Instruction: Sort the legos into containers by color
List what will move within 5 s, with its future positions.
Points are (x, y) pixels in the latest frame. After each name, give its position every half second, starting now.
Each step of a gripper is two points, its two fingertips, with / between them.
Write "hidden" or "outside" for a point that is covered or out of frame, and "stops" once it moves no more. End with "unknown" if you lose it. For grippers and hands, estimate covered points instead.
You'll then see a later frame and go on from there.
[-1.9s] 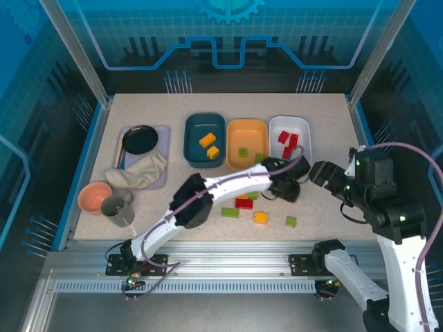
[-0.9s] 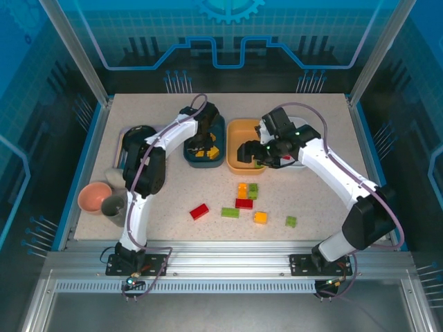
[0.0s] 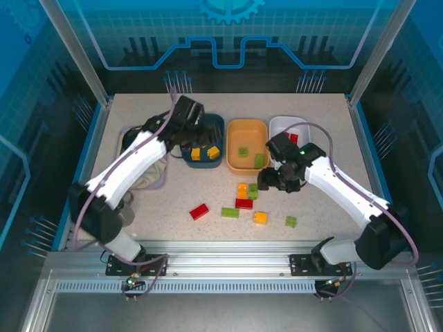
small green lego brick: (291, 221) (291, 221) (291, 222) hidden (246, 134) (247, 138) (247, 141) (247, 141) (247, 141) hidden hidden
robot's left gripper: (195, 142)/(215, 137) (204, 190)/(224, 186) (207, 188)/(226, 183) (203, 185)/(222, 180) (191, 174)/(211, 167) (193, 178)/(213, 172) (229, 193)/(248, 192) (250, 215)/(269, 219) (252, 218)/(264, 222) (247, 196)/(258, 199) (202, 146)/(212, 143)
robot's right gripper: (263, 187)/(284, 188) (284, 214)/(302, 220) (286, 220)/(296, 224) (283, 200)/(288, 202) (245, 135)/(250, 136) (240, 139)/(253, 141) (269, 159)/(285, 162) (292, 210)/(309, 213) (295, 220)/(310, 222) (289, 214)/(303, 216) (250, 173)/(265, 176)

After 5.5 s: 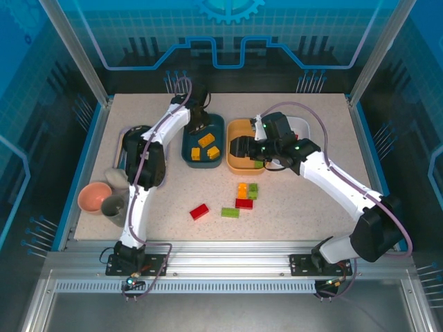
long red lego brick: (199, 212) (199, 212) (199, 212) (199, 212) hidden hidden hidden hidden (273, 149) hidden (273, 149)
robot's left gripper: (195, 130)/(203, 125) (195, 133)/(208, 126) (175, 135)/(191, 123) (148, 189)/(162, 171) (145, 197)/(159, 179) (153, 193)/(167, 177) (199, 175)/(215, 165) (210, 170)/(227, 161) (210, 172)/(228, 164) (234, 184)/(250, 183) (248, 192)/(263, 193)
robot's right gripper: (231, 148)/(244, 151) (233, 152)/(247, 153) (212, 195)/(224, 180) (204, 222)/(210, 200) (200, 211)/(205, 196) (208, 192)/(212, 186) (285, 151)/(292, 151) (276, 148)/(284, 149) (275, 141)/(289, 143) (275, 179)/(289, 179) (284, 203)/(300, 206)

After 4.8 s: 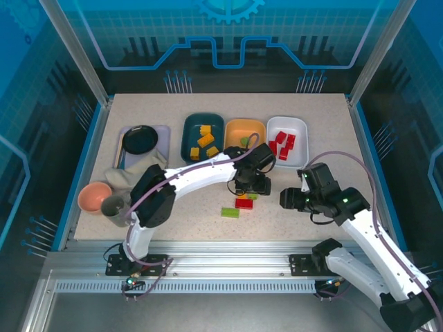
robot's left gripper: (248, 191)/(264, 193) (246, 193)/(262, 195) (250, 193)/(263, 195) (252, 194)/(264, 196) (246, 194)/(261, 196) (250, 196)/(261, 198) (253, 192)/(261, 193) (237, 141)/(245, 139) (234, 138)/(241, 137) (231, 142)/(244, 139) (217, 135)/(238, 128)
robot's right gripper: (283, 199)/(298, 201) (286, 205)/(302, 208) (286, 206)/(302, 209) (287, 206)/(303, 208) (286, 206)/(302, 209) (286, 206)/(302, 209) (285, 206)/(301, 208) (269, 187)/(284, 190) (266, 171)/(279, 176) (266, 172)/(281, 176) (246, 195)/(270, 193)

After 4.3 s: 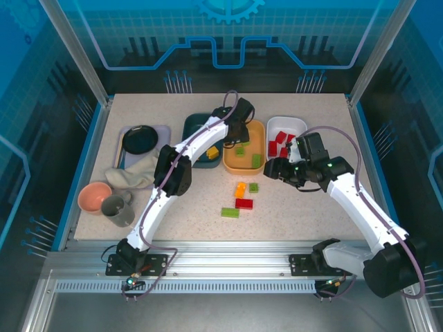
long red lego brick: (244, 203) (244, 203) (244, 203) (244, 203) (244, 203) hidden (293, 154) (295, 154) (295, 157) (293, 160) hidden
robot's left gripper: (232, 141)/(242, 140) (230, 135)/(247, 131) (185, 174)/(208, 165) (169, 196)/(189, 185) (169, 198)/(190, 188) (186, 195)/(207, 188) (206, 182)/(227, 176) (207, 181)/(229, 175) (206, 181)/(228, 176) (197, 182)/(219, 175) (218, 189)/(237, 187)
robot's right gripper: (265, 172)/(279, 177) (256, 184)/(276, 183) (232, 198)/(257, 198) (236, 204)/(257, 205) (236, 204)/(251, 205) (258, 176)/(274, 178) (285, 154)/(299, 154) (288, 158)/(302, 155) (286, 159)/(303, 154) (275, 143)/(294, 139) (265, 196)/(283, 195)

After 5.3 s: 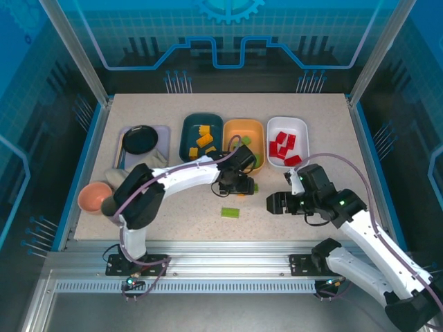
long yellow lego brick: (241, 187) hidden hidden hidden hidden hidden (192, 136) stops
robot's left gripper: (232, 192)/(248, 192) (234, 194)/(245, 196) (235, 190)/(243, 191) (213, 168)/(222, 168) (195, 138)/(202, 138) (190, 134)/(197, 135) (186, 137)/(200, 137) (177, 143)/(198, 135) (171, 186)/(187, 173) (171, 188)/(187, 175) (176, 190)/(192, 178)
robot's right gripper: (268, 204)/(285, 203) (271, 207)/(288, 207) (271, 207)/(288, 207) (262, 196)/(278, 196) (240, 160)/(256, 163) (237, 148)/(251, 154) (238, 153)/(252, 157) (229, 210)/(243, 198) (228, 222)/(238, 205) (231, 219)/(238, 209) (233, 206)/(238, 200)

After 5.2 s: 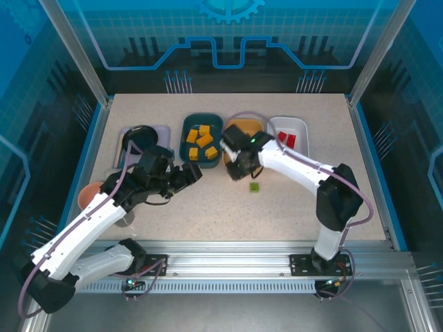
small green lego brick: (254, 187) (254, 187) (254, 187) (254, 187) (254, 187) (254, 187) hidden hidden (233, 160) stops
robot's left gripper: (182, 185)/(199, 174) (193, 176)/(211, 167) (195, 172)/(213, 164) (198, 169)/(216, 161) (194, 178)/(212, 171) (193, 179)/(211, 172) (191, 181)/(209, 174) (187, 173)/(206, 165) (187, 174)/(205, 166) (185, 174)/(204, 166) (171, 173)/(192, 160)
robot's right gripper: (236, 175)/(241, 171) (235, 135)/(241, 135) (231, 136)/(243, 138) (243, 148)/(262, 149) (250, 190)/(270, 189) (249, 189)/(260, 188) (253, 182)/(260, 181) (234, 159)/(240, 159) (229, 159)/(239, 160) (232, 153)/(247, 155) (260, 153)/(285, 153)

